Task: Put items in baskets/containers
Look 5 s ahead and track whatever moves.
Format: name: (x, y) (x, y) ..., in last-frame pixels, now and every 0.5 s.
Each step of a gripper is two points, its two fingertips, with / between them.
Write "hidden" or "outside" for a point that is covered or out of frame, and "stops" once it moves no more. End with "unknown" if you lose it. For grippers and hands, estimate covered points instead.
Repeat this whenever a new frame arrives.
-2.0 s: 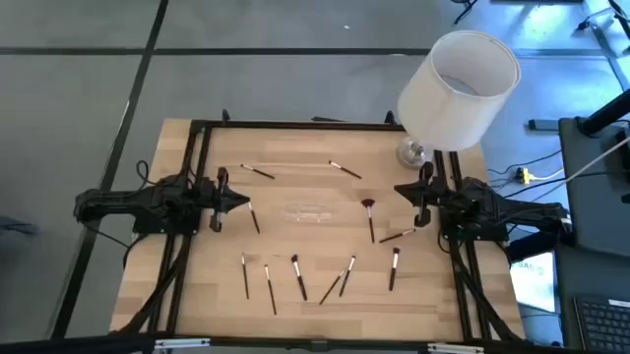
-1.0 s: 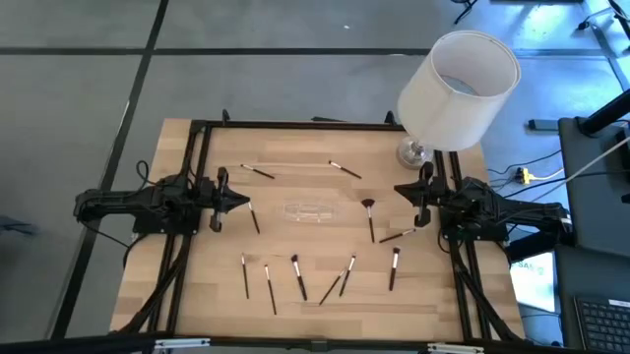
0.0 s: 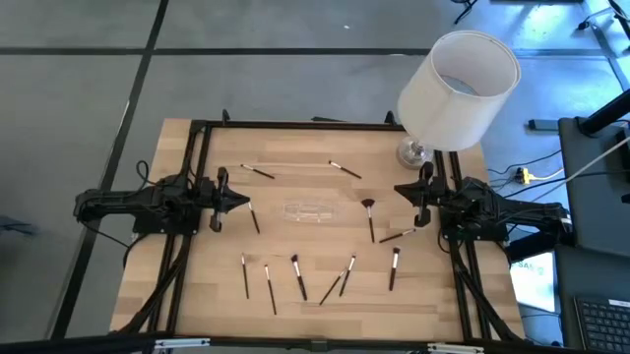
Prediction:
robot's left gripper: (250, 200)/(250, 200) (250, 199)/(250, 200) (250, 196)/(250, 197) (246, 180)/(246, 181) (245, 165)/(245, 166) (251, 165)/(251, 165) (251, 165)/(251, 165) (244, 155)/(246, 155) (263, 157)/(265, 159) (272, 169)/(273, 170) (270, 180)/(272, 182)
robot's right gripper: (394, 189)/(394, 188) (394, 189)/(394, 188) (398, 175)/(398, 175) (398, 171)/(399, 170) (386, 183)/(388, 181) (382, 183)/(385, 181) (384, 179)/(387, 176) (382, 178)/(385, 175) (379, 204)/(381, 202) (372, 202)/(376, 199) (365, 205)/(371, 202)

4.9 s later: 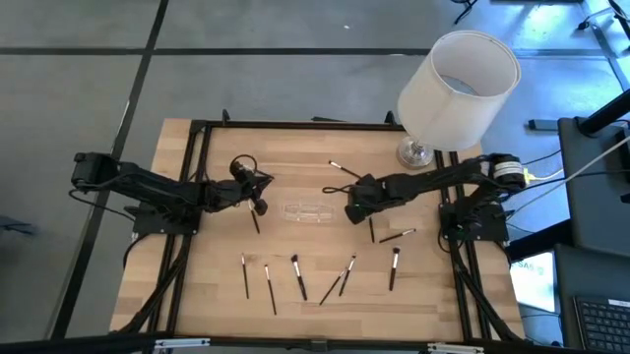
fan makeup brush: (369, 218) (370, 219) (365, 215) (332, 191) (307, 188) (303, 196) stops
robot's left gripper: (271, 179)/(272, 181) (271, 180)/(272, 182) (265, 166)/(266, 168) (270, 171)/(271, 173) (269, 170)/(270, 171) (267, 168)/(268, 170) stops
robot's right gripper: (364, 205)/(369, 202) (364, 207)/(373, 202) (365, 206)/(365, 206) (338, 171)/(338, 170) (305, 177)/(305, 177) (305, 185)/(309, 180) (305, 177)/(310, 167) (305, 159)/(311, 150) (321, 148)/(327, 141) (321, 155)/(327, 148) (327, 162)/(332, 155)

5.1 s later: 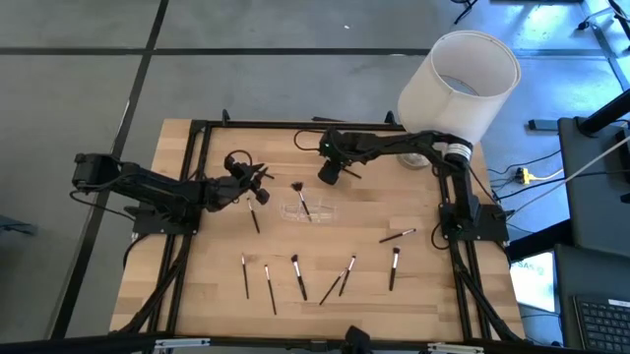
black eyeshadow brush: (345, 169) (345, 169) (345, 169) hidden (267, 187) hidden hidden hidden hidden (244, 235) (244, 235)
thin black makeup brush: (253, 215) (253, 215) (253, 215) (253, 215) (253, 215) (253, 215) (253, 215) hidden hidden hidden (295, 184)
robot's left gripper: (265, 165)/(268, 167) (265, 162)/(268, 165) (263, 159)/(266, 161) (266, 167)/(268, 170) (270, 174)/(272, 177) (274, 192)/(274, 198) (266, 208)/(265, 218) (266, 209)/(266, 214) (267, 199)/(267, 199) (283, 167)/(283, 167) (295, 168)/(295, 168)
robot's right gripper: (328, 163)/(333, 156) (330, 167)/(333, 162) (328, 165)/(328, 164) (306, 161)/(306, 161) (312, 173)/(313, 171) (316, 199)/(318, 193) (325, 202)/(328, 194) (329, 206)/(331, 198) (329, 206)/(331, 198) (330, 202)/(333, 194) (342, 192)/(346, 185)

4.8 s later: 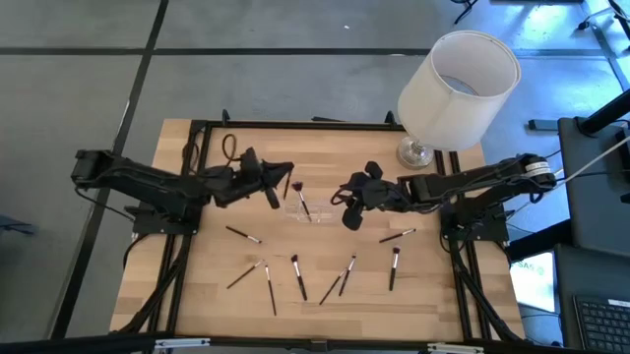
thin black makeup brush: (288, 182) (305, 188) (313, 203) stops
thin black makeup brush: hidden (254, 177) (254, 177) hidden hidden (254, 177) (254, 177) (254, 177) (258, 171) (265, 161) (275, 167)
robot's left gripper: (293, 164)/(293, 164) (308, 172)/(308, 172) (314, 176)/(315, 178) (291, 163)/(296, 168) (244, 162)/(248, 167) (236, 164)/(242, 171) (235, 163)/(238, 172) (237, 164)/(238, 173) (237, 169)/(238, 172) (233, 156)/(233, 156) (265, 147)/(264, 147)
robot's right gripper: (337, 195)/(341, 187) (342, 191)/(346, 184) (344, 192)/(348, 185) (345, 192)/(349, 185) (345, 192)/(349, 185) (347, 194)/(351, 187) stops

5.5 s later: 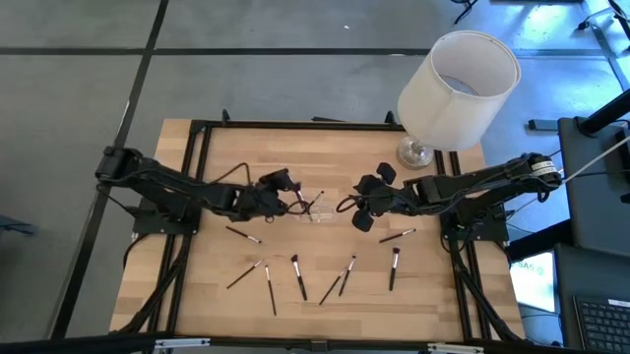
thin black makeup brush: (291, 195) (300, 203) (305, 207) stops
robot's left gripper: (287, 170)/(287, 170) (299, 177)/(298, 177) (303, 178)/(299, 180) (298, 204)/(298, 210) (263, 242)/(262, 248) (260, 236)/(259, 245) (259, 237)/(258, 244) (265, 236)/(265, 237) (280, 230)/(280, 230) (272, 234)/(272, 236) (267, 231)/(267, 239)

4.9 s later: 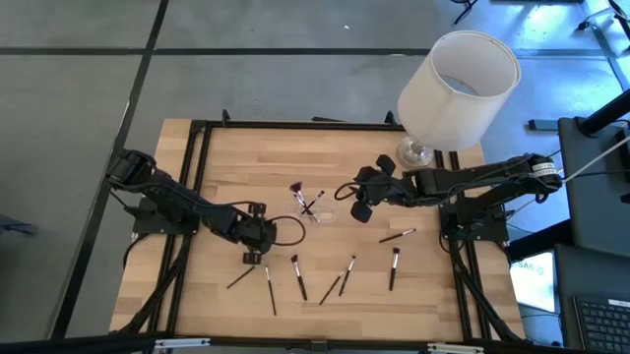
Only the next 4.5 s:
robot's left gripper: (269, 231)/(268, 239) (269, 235)/(269, 236) (291, 221)/(291, 221) (315, 188)/(315, 189) (325, 182)/(325, 182) (325, 183)/(327, 186) (299, 206)/(301, 213) (260, 241)/(262, 247) (255, 251)/(259, 257) (263, 252)/(266, 260)
robot's right gripper: (350, 187)/(354, 180) (350, 187)/(354, 180) (350, 187)/(354, 180) (350, 189)/(354, 181) (353, 190)/(357, 182) (353, 189)/(357, 182) (353, 189)/(357, 182) (345, 200)/(348, 193) (337, 186)/(340, 178) (336, 184)/(338, 176)

